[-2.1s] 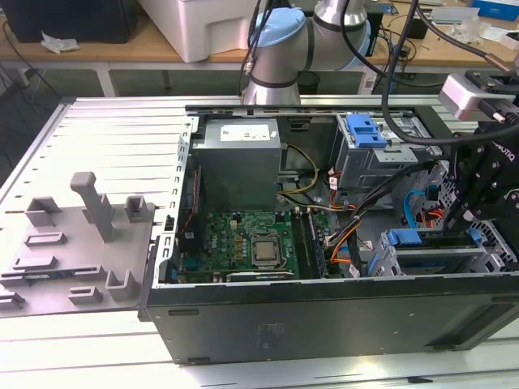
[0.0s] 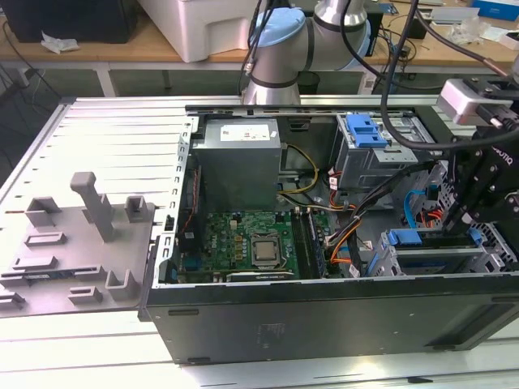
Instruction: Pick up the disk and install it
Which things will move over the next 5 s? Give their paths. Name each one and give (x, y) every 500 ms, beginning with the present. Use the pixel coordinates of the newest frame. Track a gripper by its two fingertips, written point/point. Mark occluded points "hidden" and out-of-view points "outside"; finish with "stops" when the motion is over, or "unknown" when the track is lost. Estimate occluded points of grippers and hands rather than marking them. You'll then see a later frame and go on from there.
gripper: (453, 225)/(456, 229) (453, 226)/(455, 230) (452, 226)/(455, 231) (452, 227)/(455, 231) (452, 227)/(454, 232) (451, 227)/(454, 232) (451, 228)/(454, 232) (451, 228)/(454, 232) (451, 228)/(454, 232) (447, 221)/(459, 239) (450, 205)/(469, 233)

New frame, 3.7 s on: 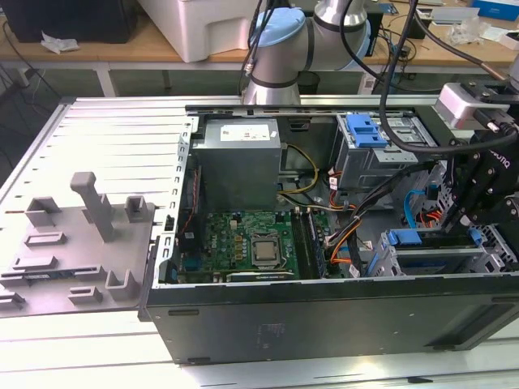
gripper: (451, 228)/(454, 232) (450, 226)/(455, 234) (445, 216)/(462, 242) (451, 189)/(471, 215) (451, 184)/(471, 210) (451, 184)/(471, 210) (451, 184)/(471, 210) (451, 184)/(471, 210) (451, 183)/(471, 208) (449, 181)/(469, 204) (448, 179)/(469, 201)

